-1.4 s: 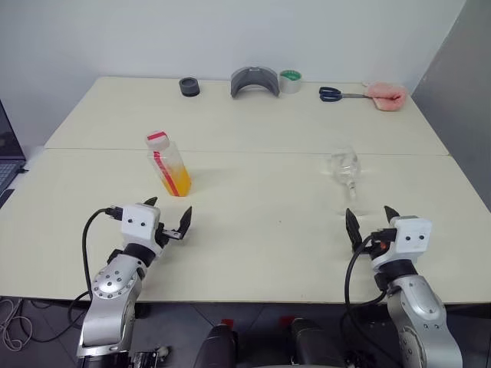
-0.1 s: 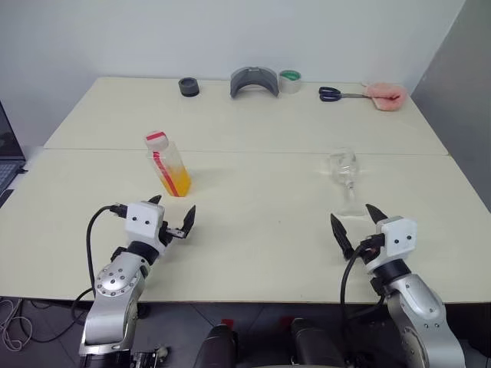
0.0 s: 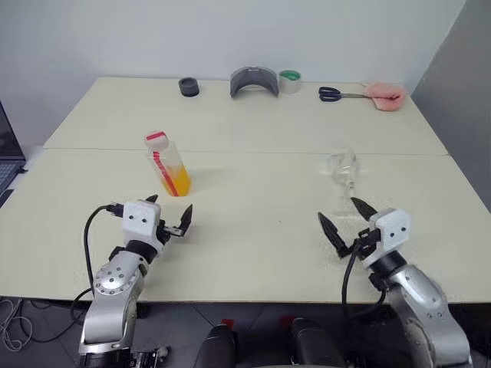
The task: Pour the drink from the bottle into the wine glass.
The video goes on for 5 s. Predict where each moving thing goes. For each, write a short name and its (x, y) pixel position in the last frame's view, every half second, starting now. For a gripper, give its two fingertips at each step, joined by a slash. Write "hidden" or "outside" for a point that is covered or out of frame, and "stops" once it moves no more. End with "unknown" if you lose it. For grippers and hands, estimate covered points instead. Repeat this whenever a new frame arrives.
left gripper: (157, 195)/(192, 204) (155, 181)/(191, 188) (153, 167)/(190, 173) (152, 153)/(191, 158) (152, 144)/(191, 149) (154, 145)/(189, 150) (158, 146)/(184, 150) (158, 145)/(190, 149) (156, 142)/(194, 147) (158, 141)/(192, 146) (158, 144)/(187, 148)
right gripper: (318, 212)/(351, 197) (305, 212)/(332, 190) (291, 212)/(313, 183) (278, 212)/(296, 177) stops

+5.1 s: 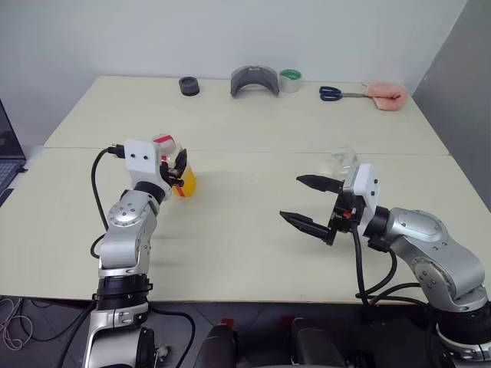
clear bottle with orange drink: (175, 168) (175, 167) (176, 166) (176, 166) (209, 175) (265, 190) (275, 190) stops
bottle cap with red stripe: (164, 143) (164, 142) (165, 140) (168, 140) (205, 150) (266, 163) (278, 165) (278, 167) (278, 168) (280, 166) (281, 163)
left gripper: (157, 145)/(186, 149) (158, 145)/(188, 150) (159, 146)/(190, 151) (163, 146)/(189, 151) (205, 155)/(224, 164) (275, 170)/(282, 186) (286, 173)/(292, 191) (286, 174)/(292, 192) (287, 175)/(293, 193) (288, 172)/(295, 190) (290, 170)/(296, 188)
right gripper: (278, 212)/(296, 178) (277, 213)/(295, 178) (276, 213)/(293, 178) (275, 213)/(292, 178) (277, 198)/(296, 165) (272, 177)/(295, 147) (263, 176)/(284, 148) (265, 177)/(278, 152) (267, 177)/(273, 155) (268, 173)/(279, 151) (267, 167)/(289, 144)

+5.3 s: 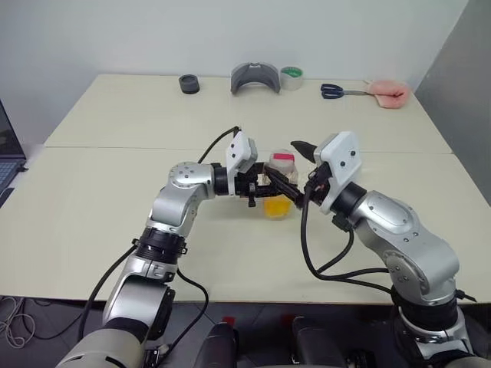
right gripper: (264, 166)/(290, 143) (260, 161)/(287, 139) (269, 166)/(291, 140) (280, 175)/(295, 142) (282, 176)/(307, 146) (265, 160)/(299, 138) (264, 155)/(297, 139) (265, 157)/(288, 144) (271, 168)/(281, 148) (277, 173)/(288, 144) (275, 170)/(293, 139)

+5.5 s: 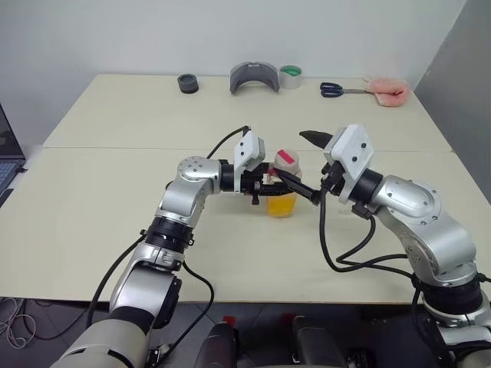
right gripper: (272, 168)/(299, 133) (276, 167)/(303, 134) (280, 168)/(307, 137) (282, 169)/(308, 138) (283, 169)/(309, 138) (284, 169)/(311, 138) (283, 171)/(310, 139) (282, 173)/(308, 140) (282, 174)/(306, 141) (278, 167)/(303, 136) (275, 165)/(300, 134)

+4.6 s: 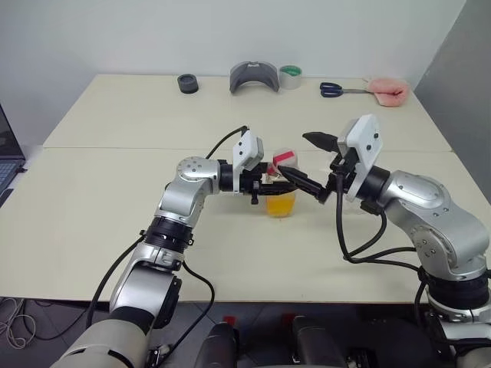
clear bottle with orange drink: (282, 186) (282, 186) (282, 186) (282, 186) (282, 186) (282, 186) (280, 187) (277, 185) (261, 178) (208, 160) (155, 147)
bottle cap with red stripe: (285, 159) (285, 159) (285, 159) (285, 159) (285, 159) (285, 159) (296, 144) (353, 146) (374, 187) (376, 212) (376, 219)
left gripper: (293, 169)/(299, 186) (293, 169)/(299, 186) (293, 169)/(299, 186) (293, 169)/(299, 186) (293, 169)/(299, 186) (293, 169)/(299, 186) (292, 170)/(298, 188) (288, 168)/(295, 186) (269, 159)/(278, 175) (205, 141)/(222, 151) (141, 128)/(167, 133)
right gripper: (277, 166)/(302, 135) (275, 165)/(300, 134) (275, 165)/(299, 133) (273, 164)/(299, 133) (270, 168)/(294, 139) (272, 164)/(286, 145) (285, 145)/(298, 132) (342, 145)/(358, 136) (371, 179)/(387, 176) (322, 187)/(340, 171) (246, 182)/(264, 149)

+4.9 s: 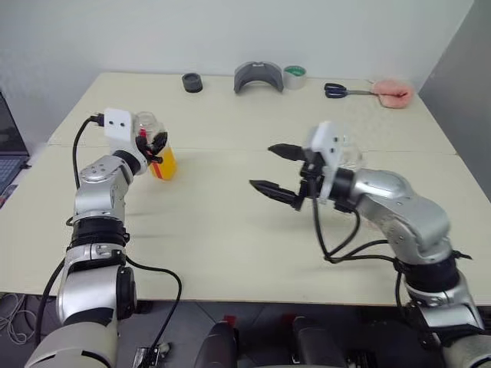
clear bottle with orange drink: (156, 147) (150, 148) (148, 149) (149, 148) (150, 149) (146, 150) (143, 151) stops
clear wine glass: (352, 179) (349, 178) (348, 178) (350, 178) (350, 178) (347, 178) (345, 177) (344, 177) (339, 177) (335, 176) (332, 175)
left gripper: (143, 127)/(166, 132) (136, 135)/(170, 140) (134, 155)/(171, 162) (144, 185)/(176, 196) (174, 195)/(200, 213) (216, 189)/(233, 216) (241, 184)/(252, 218) (239, 188)/(251, 222) (240, 191)/(252, 224) stops
right gripper: (249, 181)/(268, 148) (232, 188)/(249, 153) (232, 199)/(248, 166) (244, 210)/(259, 178) (272, 203)/(287, 175) (315, 192)/(323, 173) (336, 189)/(341, 175) (332, 194)/(335, 181) (330, 192)/(332, 184) (327, 187)/(329, 182) (324, 183)/(326, 180)

